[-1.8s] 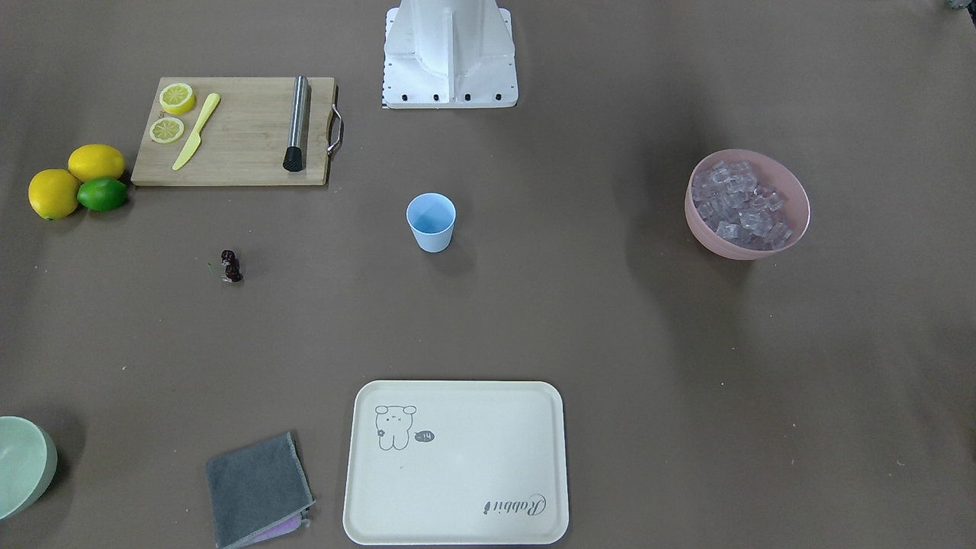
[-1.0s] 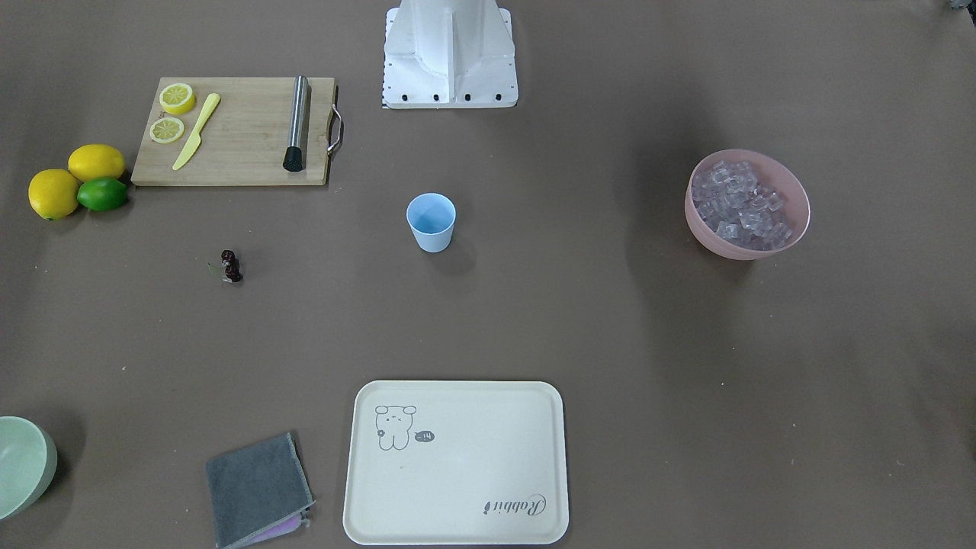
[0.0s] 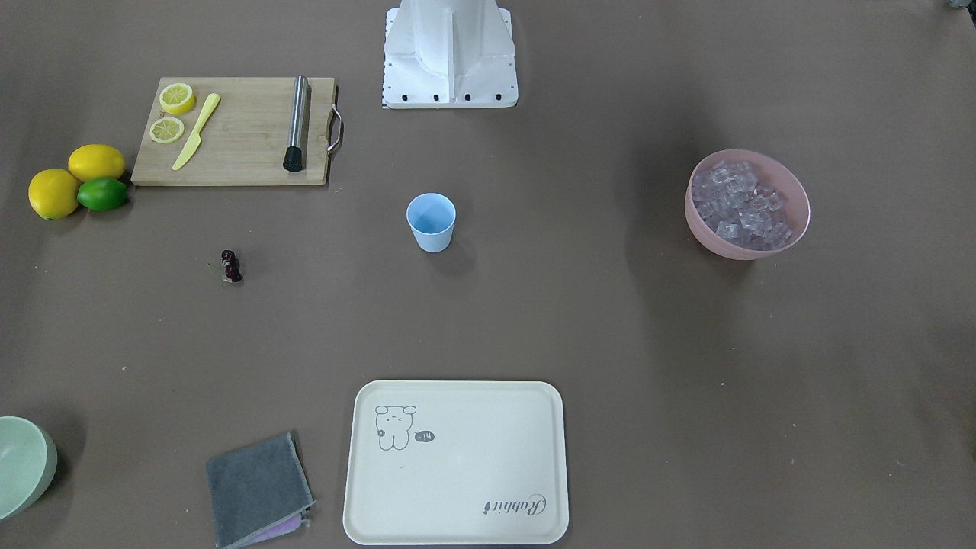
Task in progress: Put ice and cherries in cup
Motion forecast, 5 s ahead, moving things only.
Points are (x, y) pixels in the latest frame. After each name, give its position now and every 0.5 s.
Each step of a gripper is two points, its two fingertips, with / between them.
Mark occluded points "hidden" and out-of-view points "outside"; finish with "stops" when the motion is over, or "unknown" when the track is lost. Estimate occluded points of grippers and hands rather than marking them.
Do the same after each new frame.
robot's left gripper: outside outside outside outside (973, 185)/(914, 172) (840, 205)/(782, 178) (775, 234)/(719, 206) (764, 242)/(711, 215) (754, 241)/(703, 215) (754, 243)/(706, 219) (753, 240)/(710, 219)

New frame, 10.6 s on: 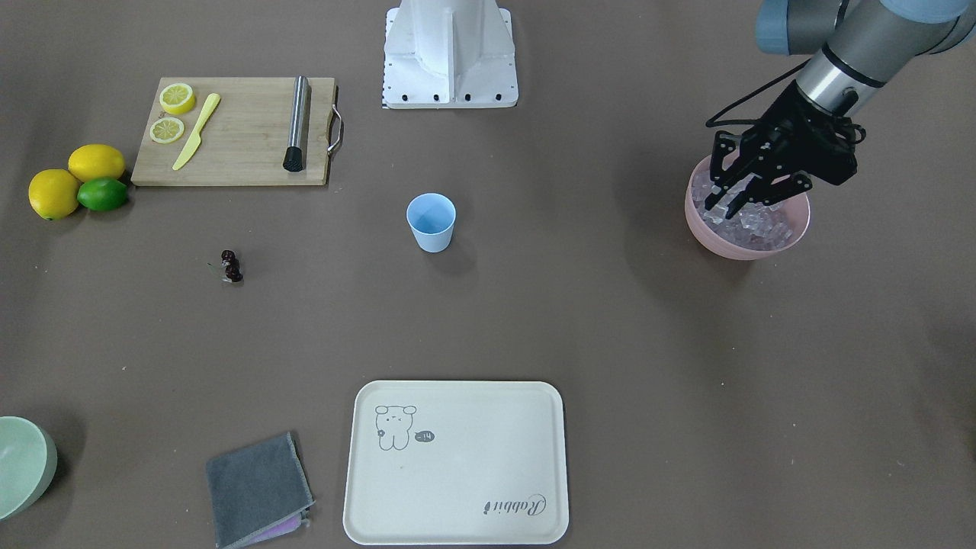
clear ice cube: (718, 212) (621, 208) (525, 204) (445, 199) (433, 189) hidden hidden hidden hidden hidden hidden
robot's left gripper: (726, 216)/(709, 208) (561, 191)/(545, 183) (463, 197)/(447, 189) (446, 200)/(431, 193) (440, 192)/(424, 186) (448, 200)/(419, 188) (490, 210)/(439, 189) (612, 207)/(558, 185) (750, 190)/(696, 170) (782, 194)/(729, 179) (789, 206)/(737, 195)

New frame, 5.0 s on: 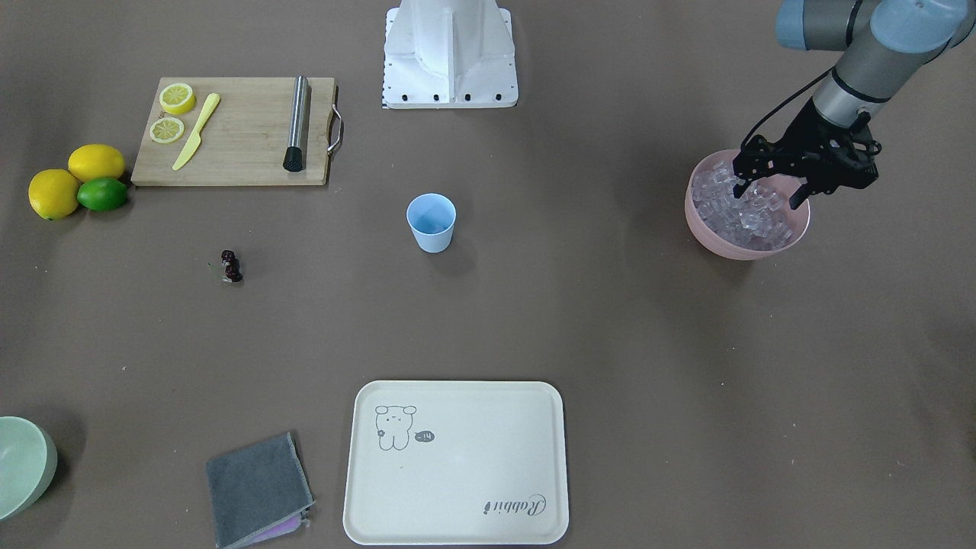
clear ice cube: (755, 221) (755, 221) (755, 221) (755, 221) (754, 221) (753, 219) (752, 217) (699, 214) (611, 211) (522, 208) (472, 210)
robot's left gripper: (788, 206)/(736, 196) (771, 216)/(727, 206) (769, 219)/(730, 210) (772, 221)/(734, 211) (769, 222)/(738, 214) (760, 222)/(744, 218) (760, 215)/(746, 211) (774, 204)/(759, 199) (686, 211)/(670, 204) (534, 209)/(519, 203) (461, 209)/(446, 204)

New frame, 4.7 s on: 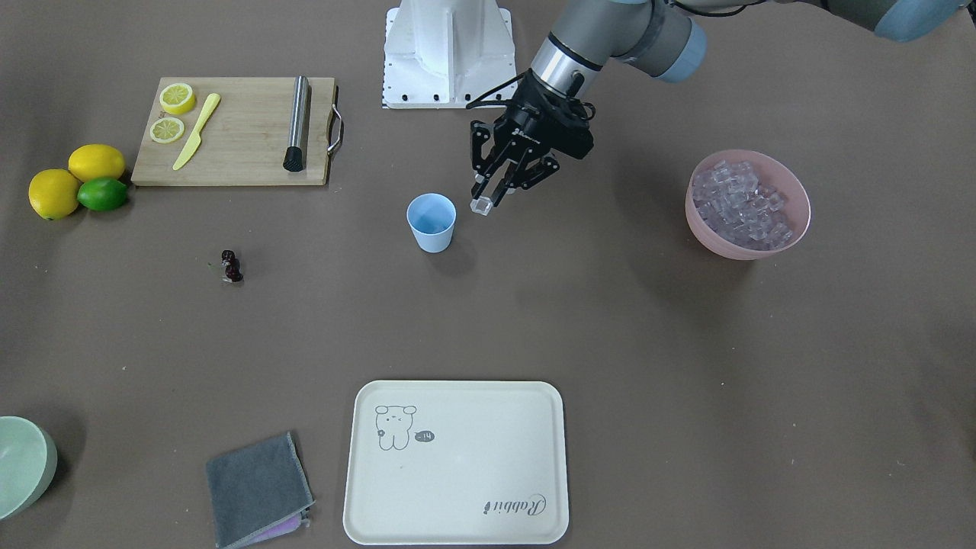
clear ice cube: (480, 206) (464, 214) (448, 222) (435, 229) stops
robot's left gripper: (490, 204)/(475, 198) (448, 212)/(432, 207) (439, 204)/(423, 198) (454, 197)/(408, 181) (503, 168)/(448, 150) (658, 166)/(600, 146) (743, 178)/(687, 160) (767, 194)/(712, 182) (771, 196)/(717, 188) (763, 200)/(711, 194) (754, 211)/(704, 204)

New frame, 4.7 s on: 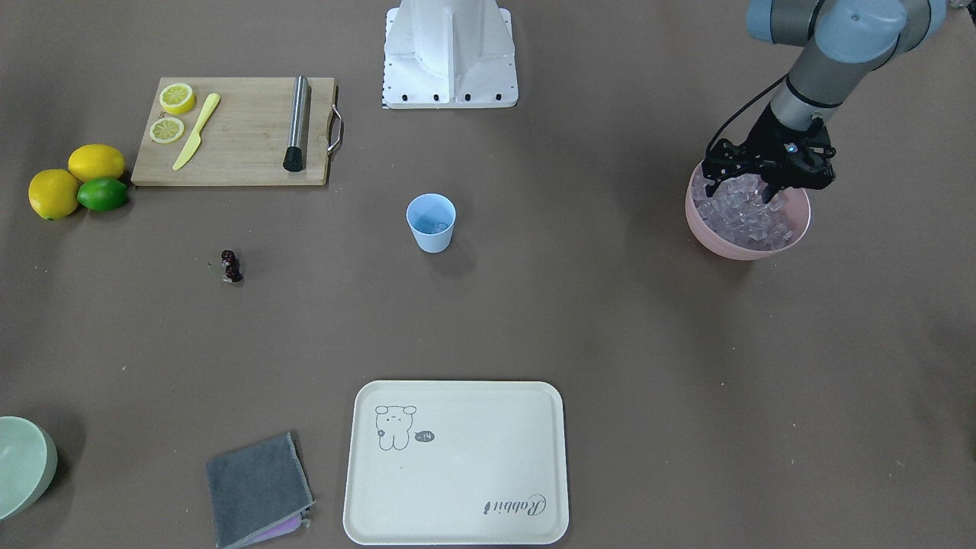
robot's left gripper: (756, 204)/(706, 197) (753, 212)/(704, 204) (753, 211)/(707, 203) (739, 210)/(716, 207) (742, 209)/(718, 205) (747, 209)/(716, 204) (747, 206)/(716, 202) (744, 205)/(715, 201) (739, 205)/(719, 202) stops

